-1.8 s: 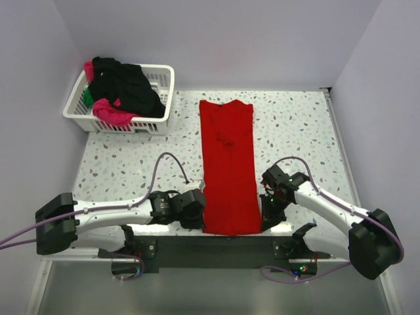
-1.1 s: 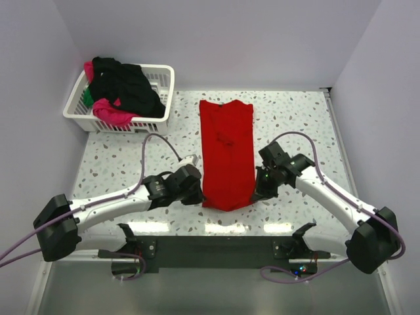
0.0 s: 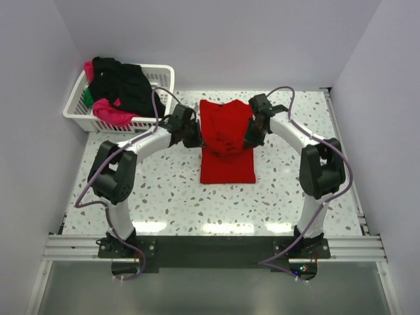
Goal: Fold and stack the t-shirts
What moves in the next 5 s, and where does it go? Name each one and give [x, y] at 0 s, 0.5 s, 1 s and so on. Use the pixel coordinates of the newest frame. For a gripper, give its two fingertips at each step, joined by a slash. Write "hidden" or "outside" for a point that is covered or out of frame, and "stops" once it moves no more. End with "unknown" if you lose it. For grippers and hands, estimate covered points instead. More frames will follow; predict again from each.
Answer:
robot's left gripper: [205, 146]/[205, 146] [206, 137]/[206, 137] [205, 135]/[205, 135] [201, 130]/[213, 128] [195, 146]/[207, 145] [194, 165]/[207, 164] [195, 168]/[205, 167] [203, 172]/[208, 171] [201, 172]/[201, 172] [194, 171]/[202, 171] [200, 174]/[210, 173]
robot's right gripper: [245, 148]/[245, 148] [246, 141]/[246, 141] [250, 135]/[250, 135] [239, 123]/[252, 129] [246, 145]/[257, 149] [251, 169]/[258, 172] [252, 170]/[255, 172] stops

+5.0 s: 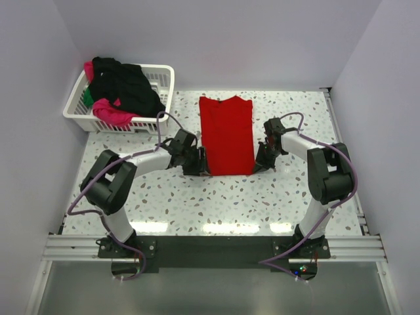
red t-shirt: [227, 137] [227, 138] [227, 143] [229, 154] [230, 159] [230, 158] [231, 154] [230, 147] stops
robot's left gripper: [200, 174]/[210, 173] [208, 175]/[208, 175] [204, 178]/[204, 178] [201, 185]/[201, 185] [204, 172]/[204, 172] [204, 154]/[204, 154] [205, 142]/[205, 142] [204, 133]/[204, 133] [197, 130]/[209, 126] [194, 148]/[205, 145] [198, 150]/[201, 149]
robot's right gripper: [254, 172]/[254, 172] [254, 172]/[254, 172] [255, 175]/[256, 175] [262, 183]/[262, 183] [262, 164]/[262, 164] [258, 145]/[259, 145] [256, 132]/[256, 132] [252, 124]/[253, 124] [242, 121]/[260, 128] [247, 141]/[264, 148] [244, 147]/[258, 153]

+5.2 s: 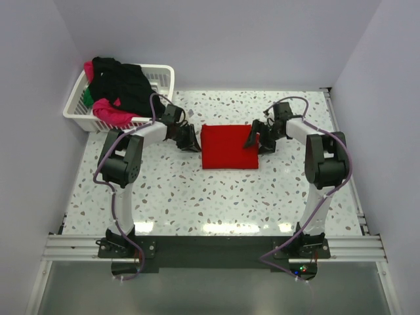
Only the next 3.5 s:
red t-shirt: [230, 147] [226, 147] [240, 141] [278, 129] [304, 127] [311, 129] stops
robot's left gripper: [198, 151]/[201, 150] [198, 151]/[204, 150] [197, 149]/[205, 147] [197, 144]/[205, 142] [196, 139]/[205, 137] [195, 140]/[204, 138] [191, 131]/[200, 132] [175, 138]/[186, 139]
robot's right gripper: [244, 147]/[256, 153] [244, 153]/[246, 153] [256, 143]/[256, 143] [300, 132]/[301, 132] [328, 130]/[329, 130] [326, 129]/[348, 133] [278, 123]/[301, 127] [225, 155]/[246, 152]

